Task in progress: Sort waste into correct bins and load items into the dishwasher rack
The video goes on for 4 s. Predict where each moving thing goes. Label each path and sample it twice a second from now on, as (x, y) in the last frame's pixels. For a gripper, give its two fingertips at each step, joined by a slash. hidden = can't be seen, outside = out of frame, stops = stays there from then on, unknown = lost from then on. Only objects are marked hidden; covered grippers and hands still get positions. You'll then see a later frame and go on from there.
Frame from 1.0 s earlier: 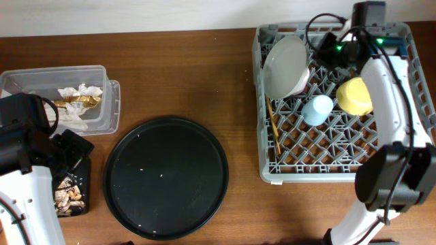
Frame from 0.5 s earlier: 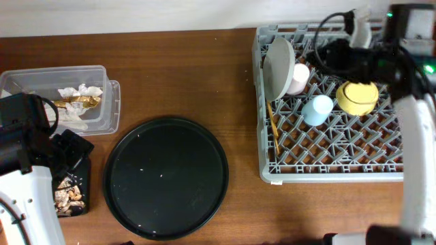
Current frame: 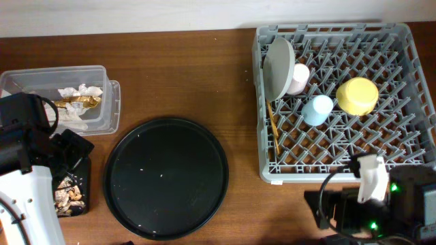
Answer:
robot's left gripper: (51, 187)/(79, 151) (51, 187)/(79, 151) (51, 187)/(79, 151) (51, 187)/(79, 151) (51, 189)/(79, 152) (89, 178)/(113, 153) (98, 158)/(133, 149) (103, 157)/(141, 154) (103, 156)/(141, 155)
robot's right gripper: (305, 195)/(340, 192) (299, 175)/(334, 165) (280, 161)/(310, 147) (290, 154)/(325, 145) stops

